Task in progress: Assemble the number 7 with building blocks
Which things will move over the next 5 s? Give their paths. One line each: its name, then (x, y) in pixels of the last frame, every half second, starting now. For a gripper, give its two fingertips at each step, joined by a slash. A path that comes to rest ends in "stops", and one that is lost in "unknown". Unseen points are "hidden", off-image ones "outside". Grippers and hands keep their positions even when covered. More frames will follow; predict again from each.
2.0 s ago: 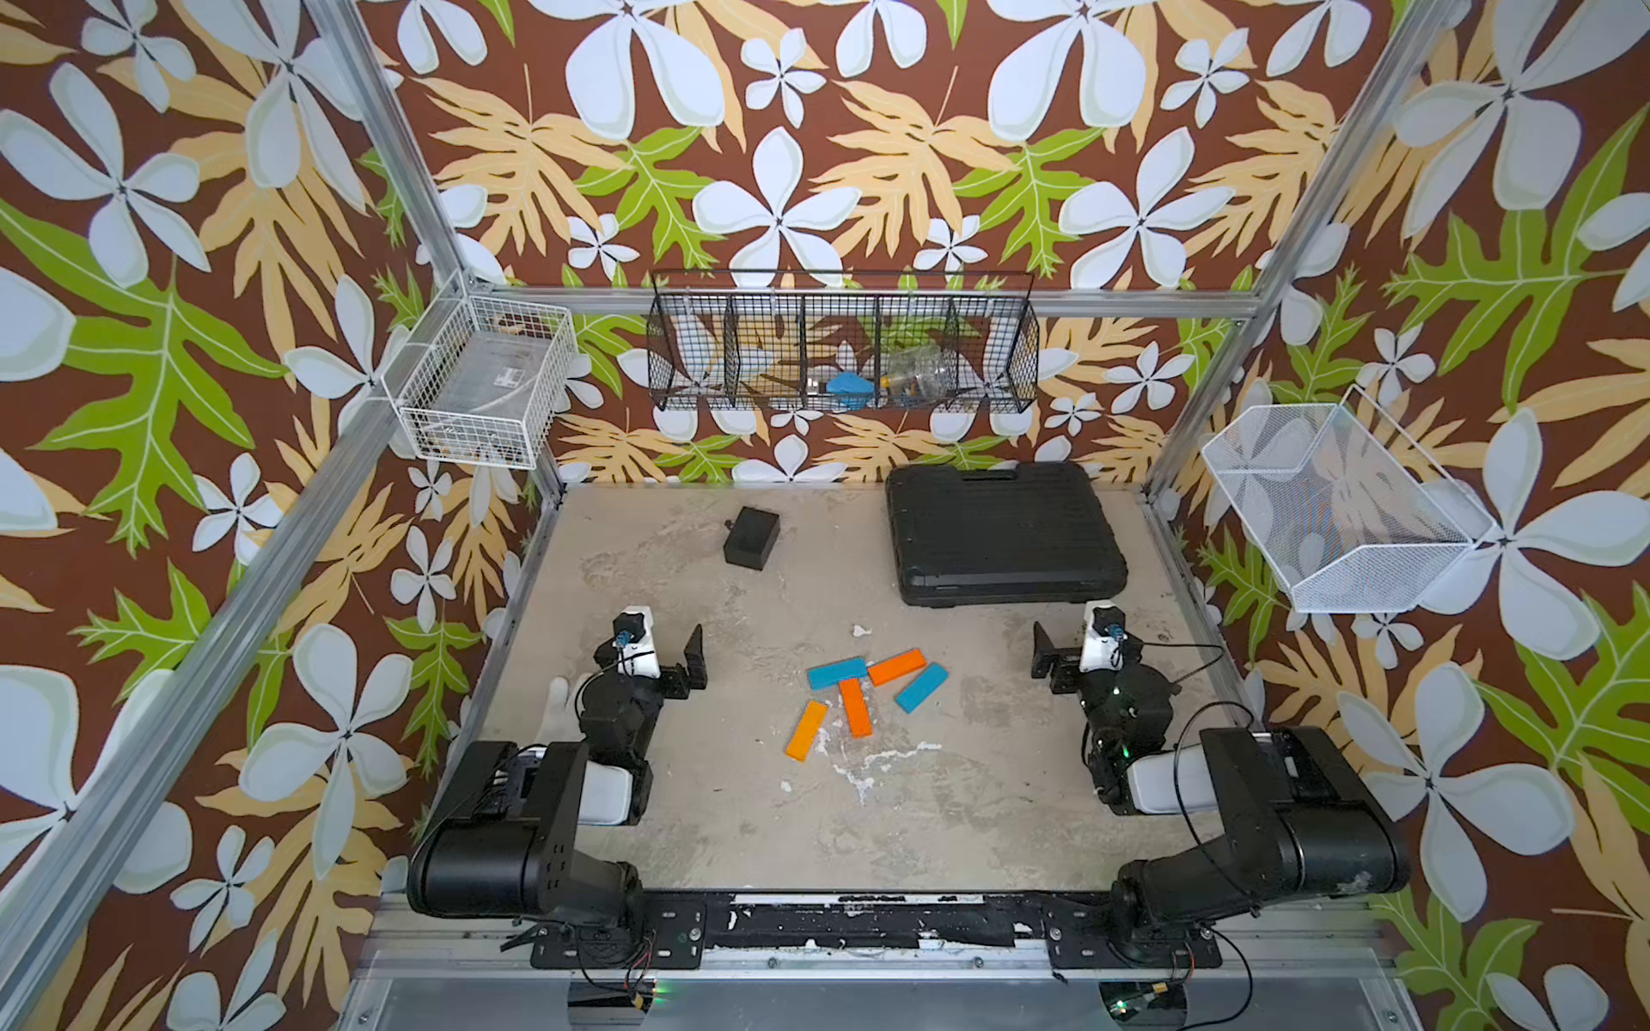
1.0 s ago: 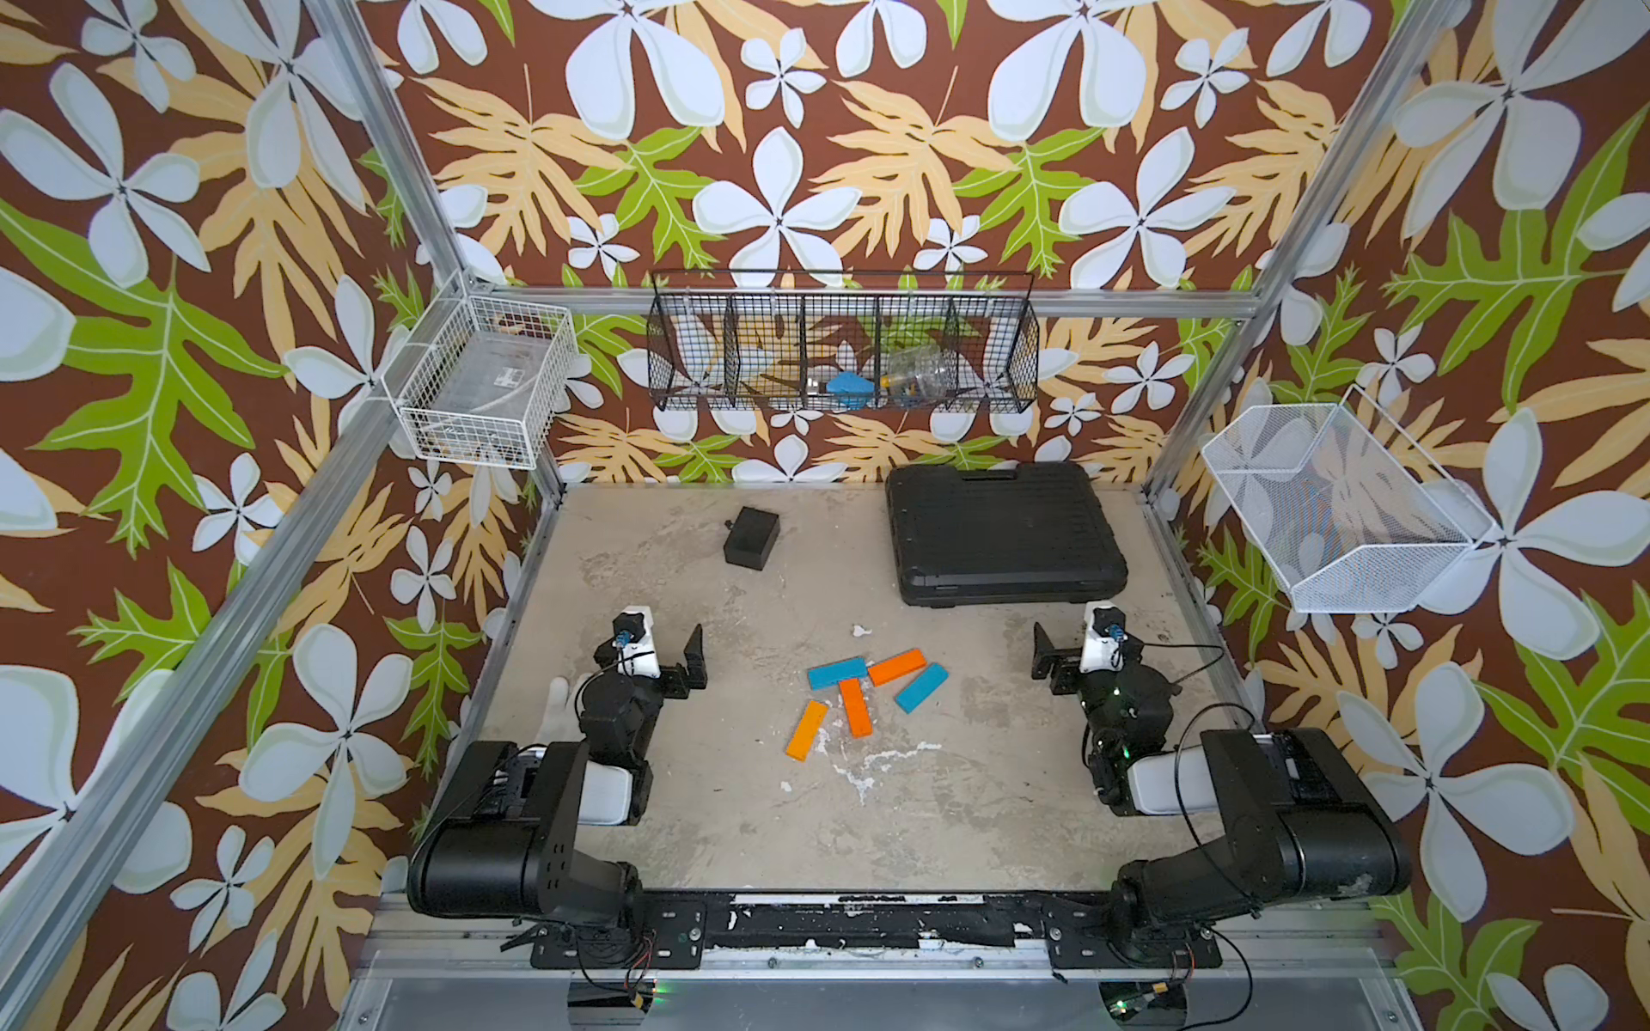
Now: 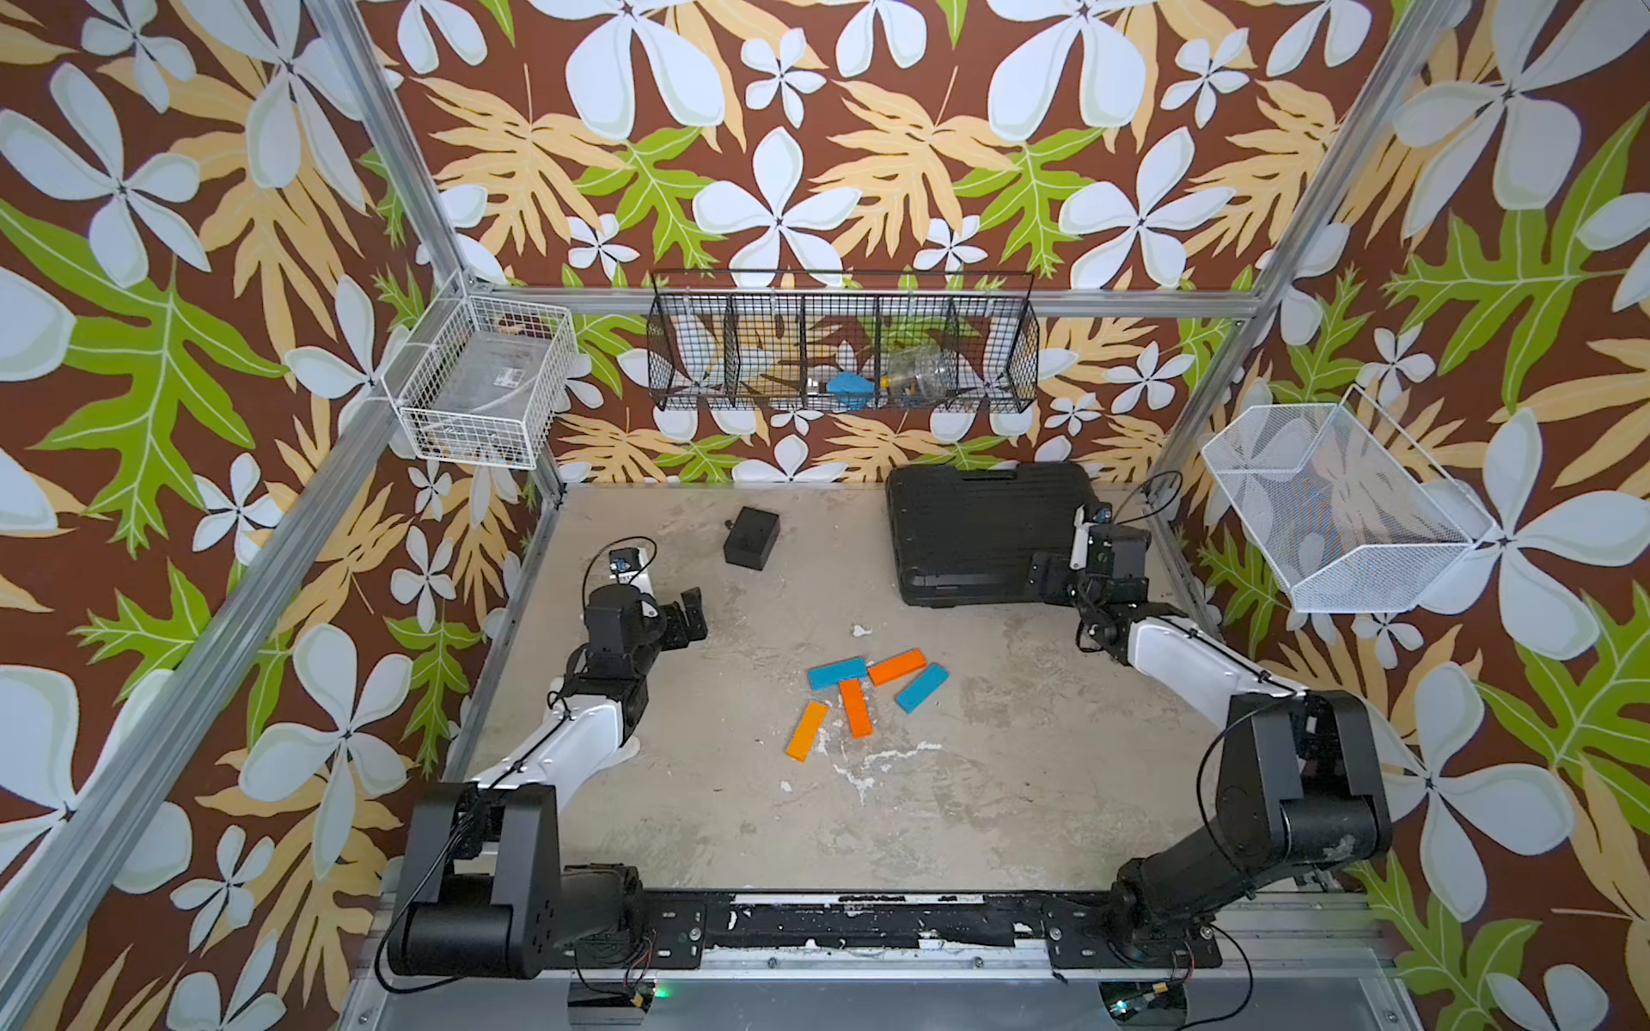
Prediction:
robot's left gripper: (636, 602)/(697, 592) (666, 669)/(717, 645) (691, 704)/(741, 682) (802, 681)/(820, 676) (811, 672)/(836, 666) (810, 695)/(828, 693) (805, 682)/(833, 673) (812, 677)/(830, 670) (806, 656)/(819, 651) (787, 648)/(816, 639) (711, 661)/(754, 635)
robot's right gripper: (1031, 562)/(1092, 570) (998, 611)/(1056, 619) (930, 624)/(966, 625) (918, 636)/(960, 629) (897, 660)/(939, 648) (858, 649)/(891, 640) (847, 670)/(872, 666) (849, 674)/(866, 674) (843, 654)/(858, 655) (848, 645)/(875, 644) (896, 675)/(923, 677)

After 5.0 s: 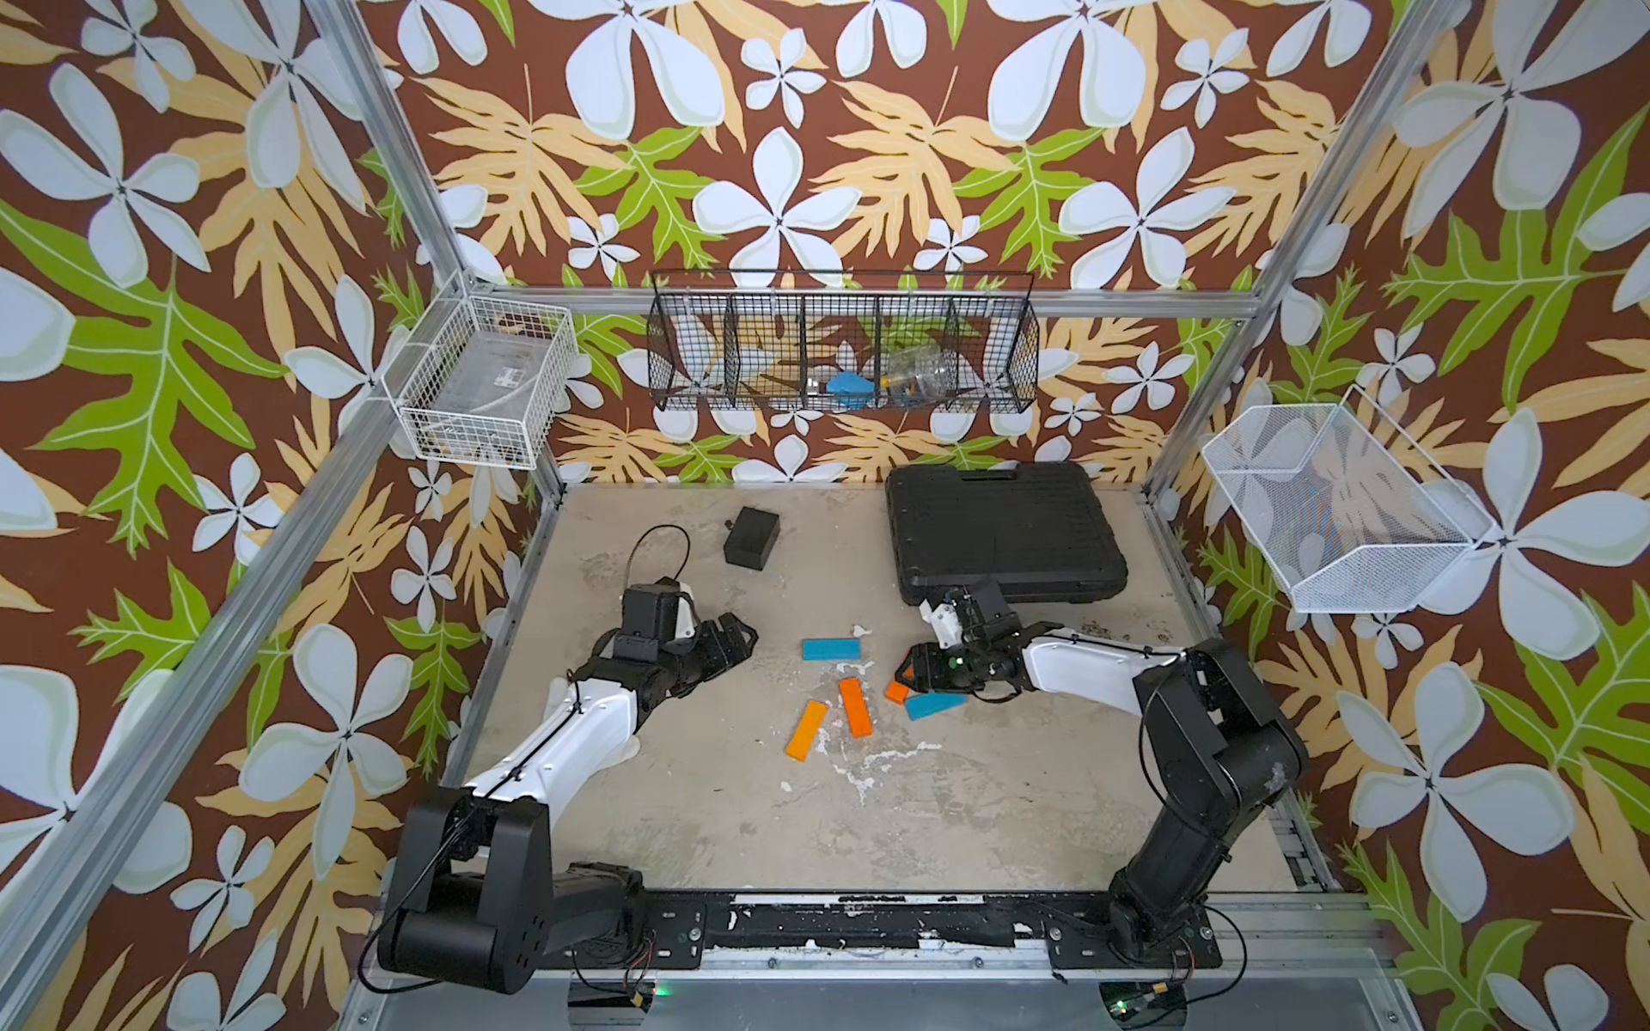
dark orange block: (910, 680) (892, 673) (884, 670) (884, 670) (884, 660) (897, 657) (897, 660) (884, 652) stops
robot's left gripper: (711, 661)/(754, 635) (717, 672)/(757, 649) (722, 677)/(760, 655) stops
robot's right gripper: (896, 675)/(923, 677) (877, 667)/(903, 669) (895, 663)/(913, 657) (883, 670)/(907, 659) (881, 673)/(892, 664) (894, 663)/(904, 652) (897, 674)/(906, 661) (883, 663)/(888, 649) (879, 660)/(882, 645) (886, 677)/(898, 629) (891, 684)/(907, 633)

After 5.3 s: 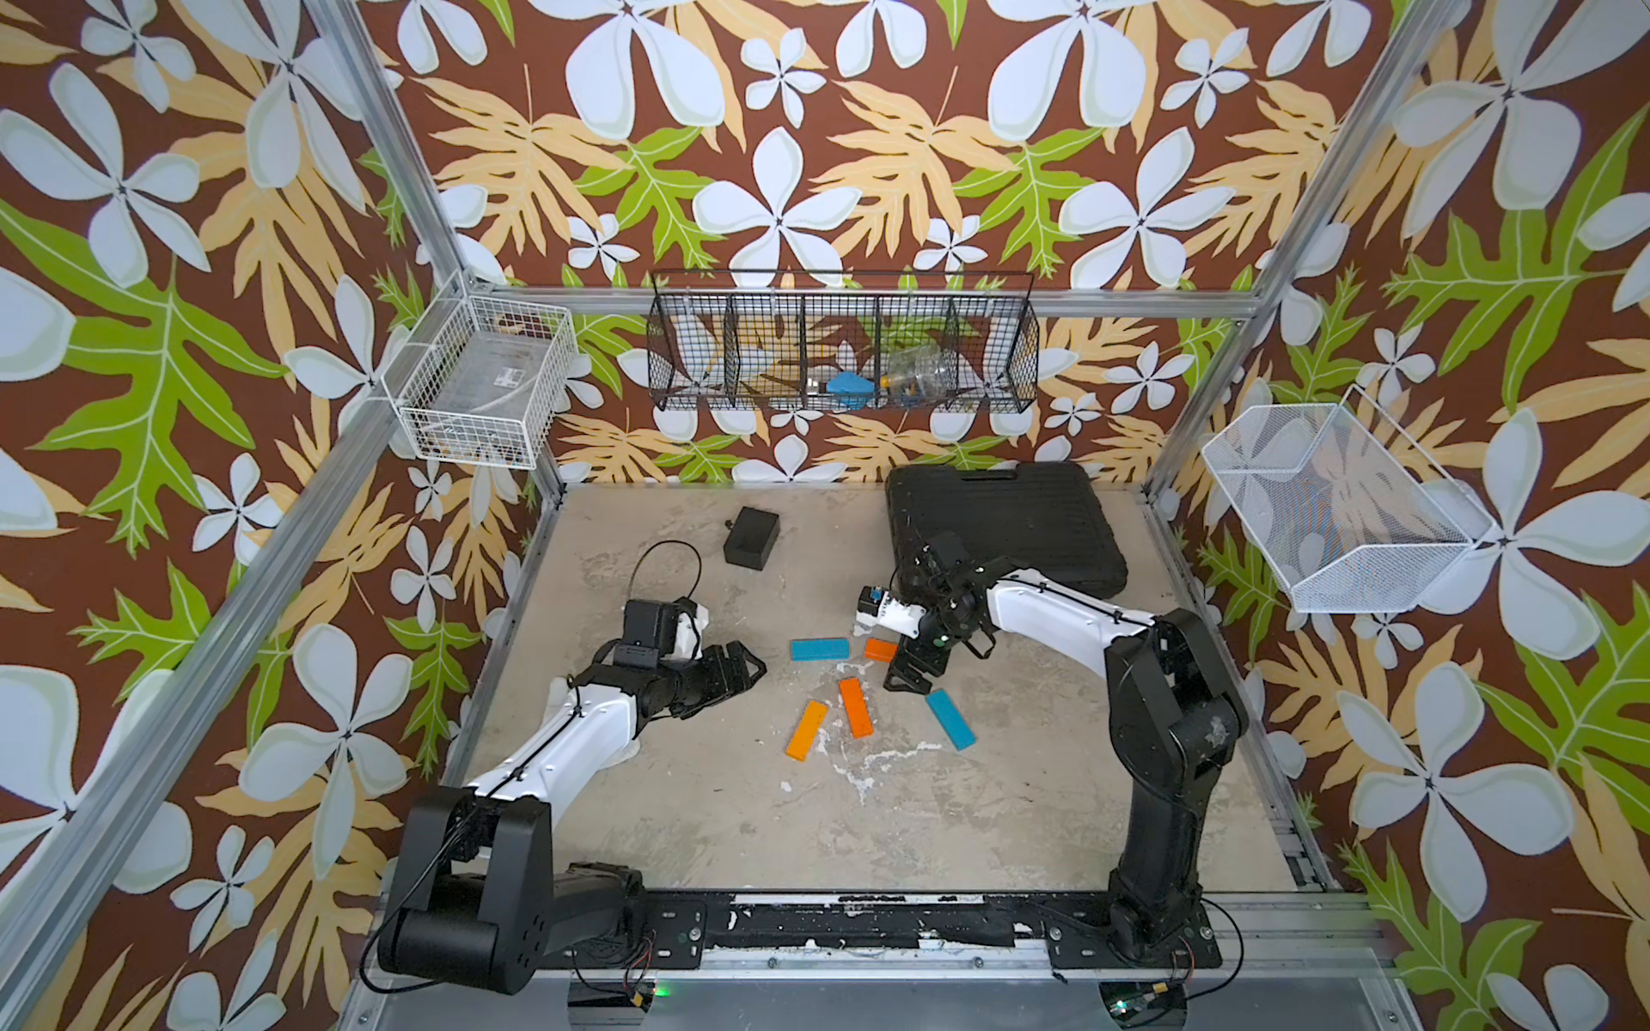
robot's right gripper: (886, 687)/(903, 640) (882, 675)/(892, 648) (877, 671)/(887, 637) (878, 660)/(884, 641) (875, 668)/(879, 653) (861, 660)/(864, 646) (855, 671)/(859, 656) (851, 674)/(854, 660) (850, 671)/(853, 656) (864, 669)/(867, 654) (865, 666)/(867, 651)

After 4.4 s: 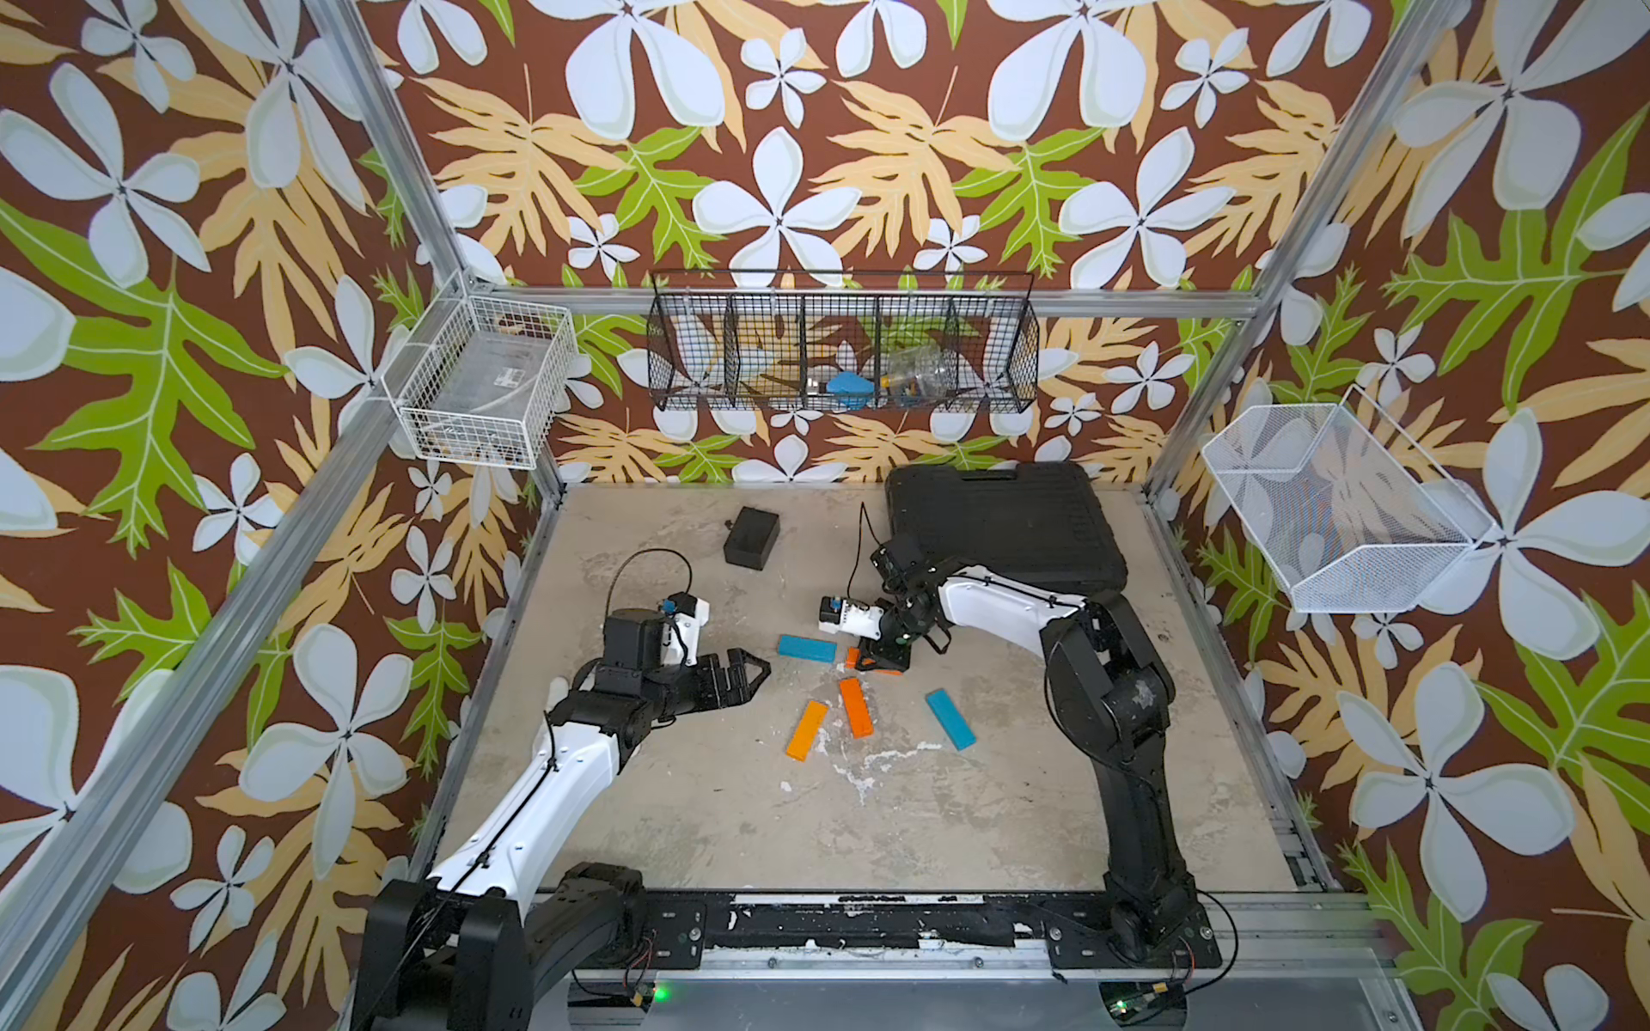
robot's right gripper: (861, 669)/(863, 654) (865, 666)/(867, 651) (866, 659)/(868, 644) (861, 666)/(862, 651) (851, 658)/(851, 642) (841, 659)/(841, 643) (840, 659)/(840, 642) (851, 655)/(861, 599) (863, 603)/(919, 557) (877, 695)/(930, 667) (864, 718)/(889, 710)

